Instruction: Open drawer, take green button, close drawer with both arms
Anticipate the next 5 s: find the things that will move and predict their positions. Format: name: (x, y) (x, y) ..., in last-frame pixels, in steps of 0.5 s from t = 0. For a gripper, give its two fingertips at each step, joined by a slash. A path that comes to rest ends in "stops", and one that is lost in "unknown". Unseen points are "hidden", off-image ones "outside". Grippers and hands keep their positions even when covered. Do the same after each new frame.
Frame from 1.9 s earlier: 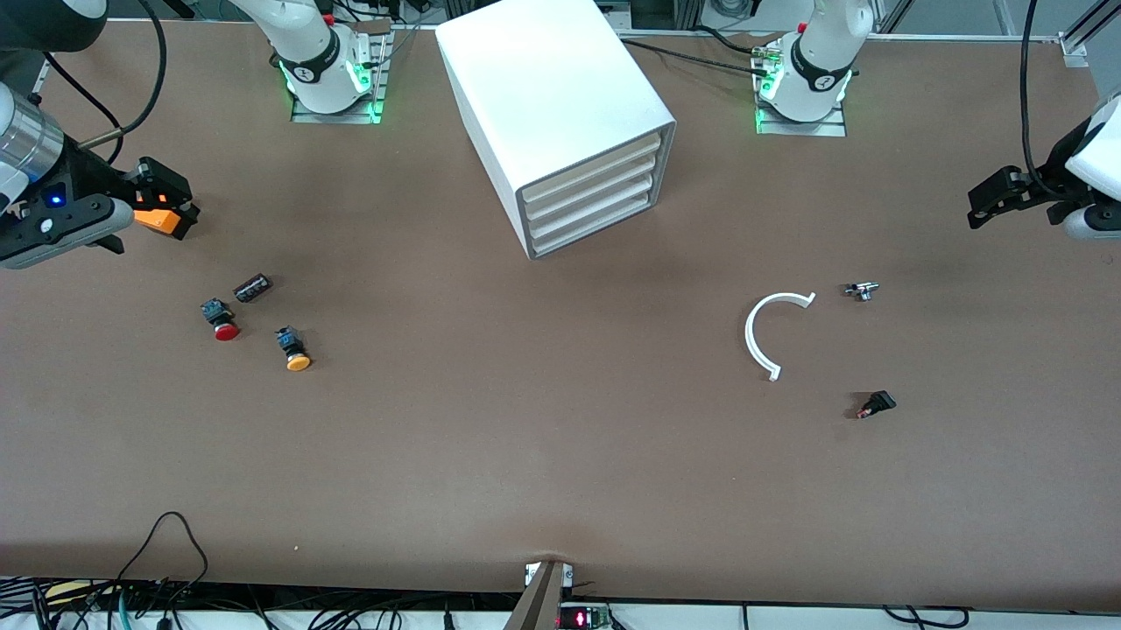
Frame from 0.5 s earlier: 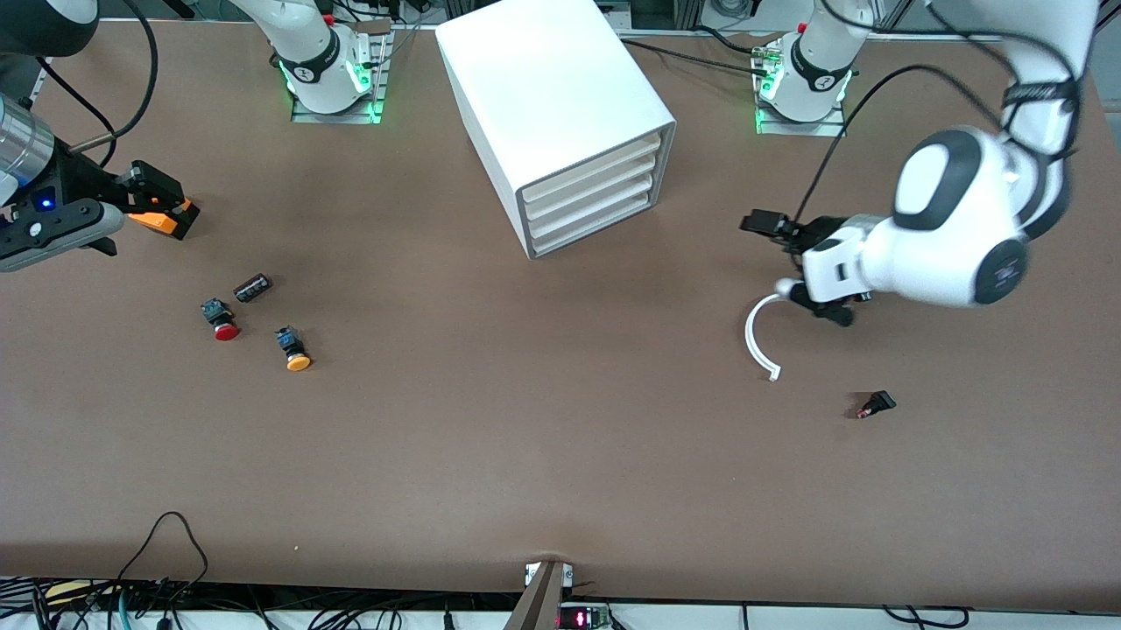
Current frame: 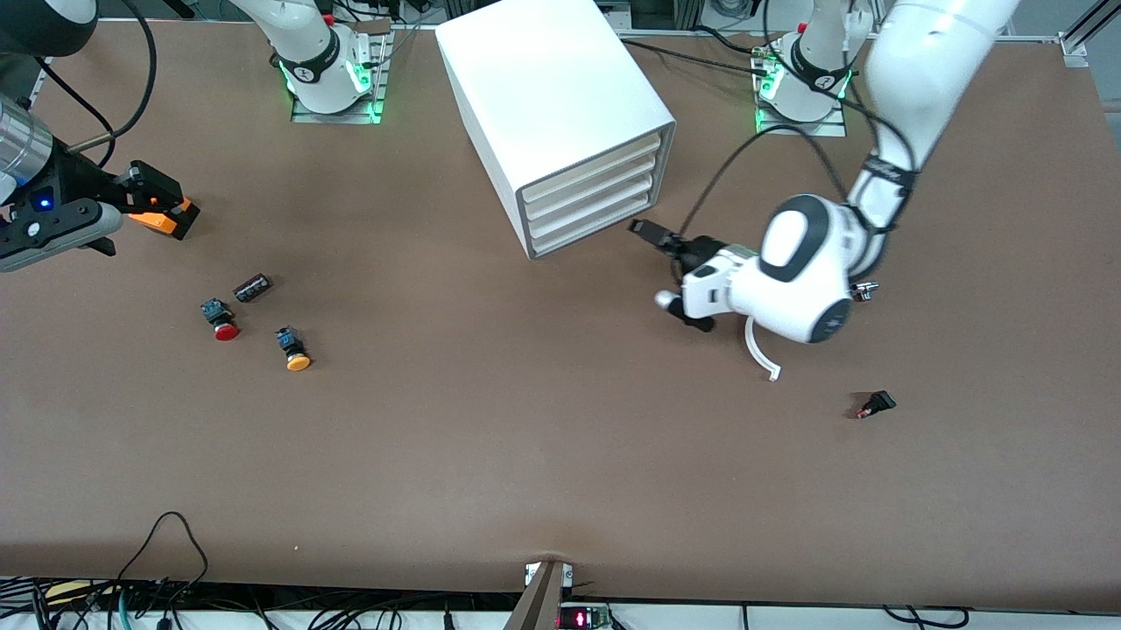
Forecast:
white drawer: (569, 170) (569, 170) (569, 170) (569, 170) (569, 170) (569, 170) (570, 171) (576, 181) (587, 199) (599, 217) (601, 220)
robot's left gripper: (635, 225)/(664, 244) (582, 223)/(601, 243) (580, 207)/(592, 228) (606, 201)/(611, 220) (596, 194)/(598, 210) (595, 201)/(596, 205) (596, 203)/(596, 207) (603, 217)/(604, 221) (615, 239)/(615, 243) (627, 255)/(627, 259) (632, 256)/(635, 266)
robot's right gripper: (116, 249)/(183, 223) (116, 249)/(183, 223) (116, 249)/(183, 223) (116, 249)/(183, 223) (119, 250)/(185, 224) (119, 250)/(186, 224) (120, 252)/(186, 226) (135, 271)/(199, 245) (155, 283)/(217, 257) (210, 291)/(266, 261) (337, 268)/(393, 247)

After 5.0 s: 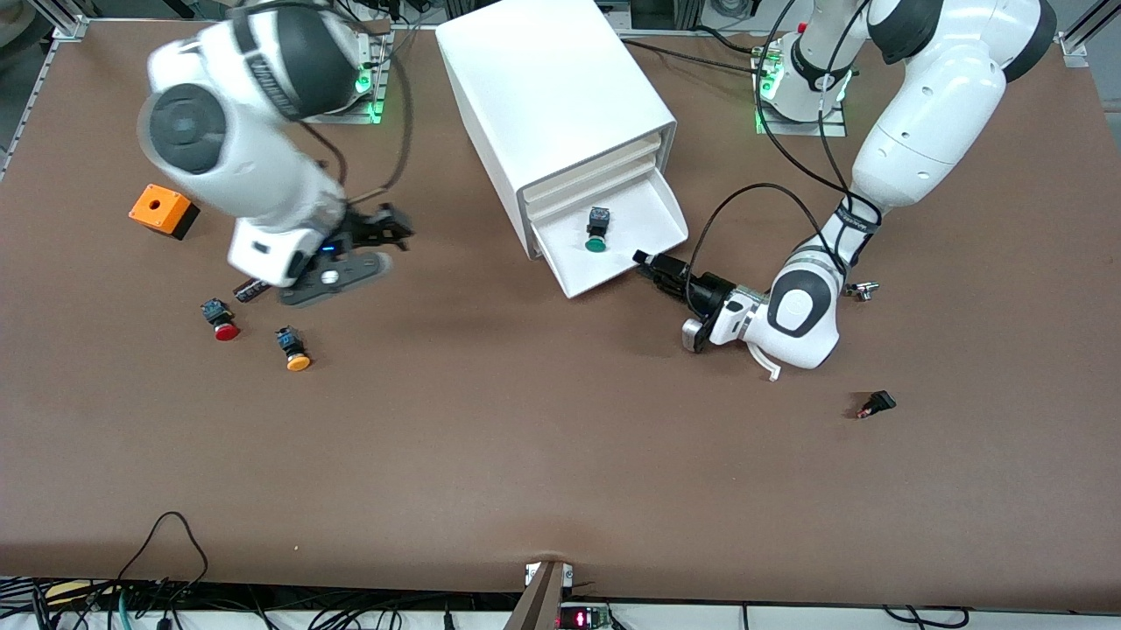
robot's left gripper: (633, 256)/(636, 267) (707, 273)/(714, 291) (803, 291)/(824, 318) (888, 310)/(924, 344) (916, 273)/(975, 304) (924, 224)/(993, 237) (958, 201)/(1030, 198) (947, 199)/(1021, 197) (947, 206)/(1017, 203) (884, 245)/(947, 237) (707, 285)/(758, 267)
robot's right gripper: (345, 267)/(402, 246) (491, 256)/(547, 250) (567, 250)/(619, 251) (573, 247)/(621, 252) (587, 239)/(627, 243) (593, 241)/(611, 242) (590, 247)/(607, 248) (460, 282)/(481, 279) (324, 286)/(341, 279) (303, 251)/(318, 245) (306, 247)/(323, 241)

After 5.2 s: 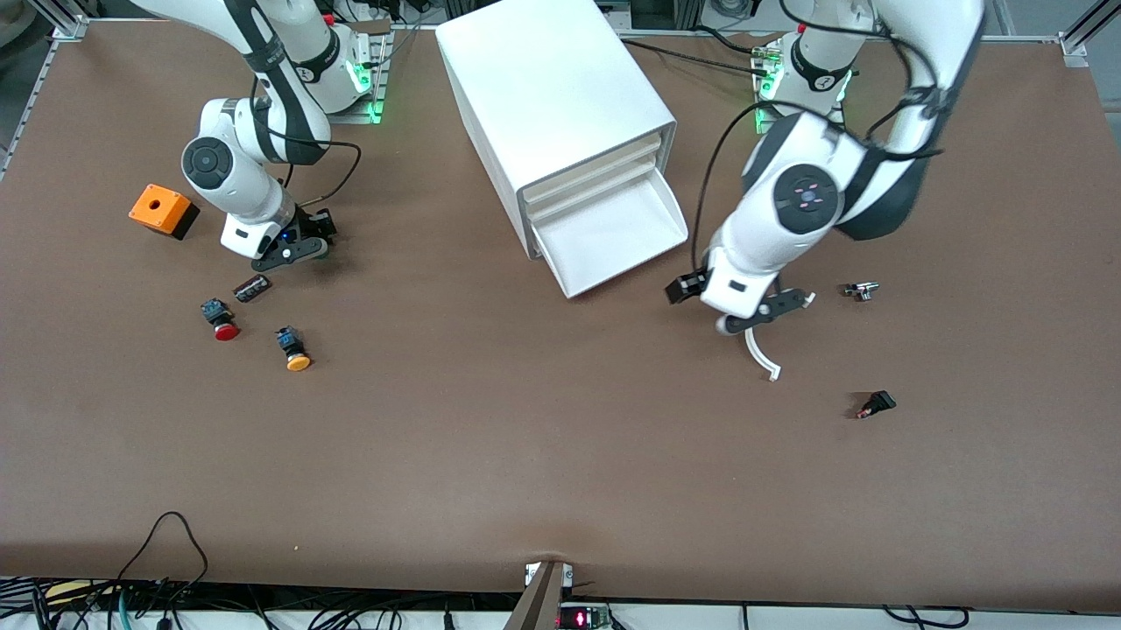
white drawer: (601, 220) (601, 220) (598, 216) (587, 199) (580, 187) (573, 176) stops
robot's left gripper: (676, 297)/(723, 278) (633, 290)/(673, 271) (620, 283)/(658, 263) (598, 264)/(638, 245) (586, 244)/(626, 228) (574, 232)/(613, 215) (570, 229)/(609, 212) (615, 277)/(656, 263) (714, 286)/(762, 282) (811, 281)/(865, 279) (883, 256)/(945, 251)
robot's right gripper: (299, 251)/(326, 241) (285, 269)/(330, 254) (238, 271)/(292, 251) (168, 245)/(233, 222) (128, 246)/(194, 220) (120, 239)/(187, 212) (106, 238)/(175, 212) (105, 241)/(174, 215) (107, 245)/(175, 219) stops

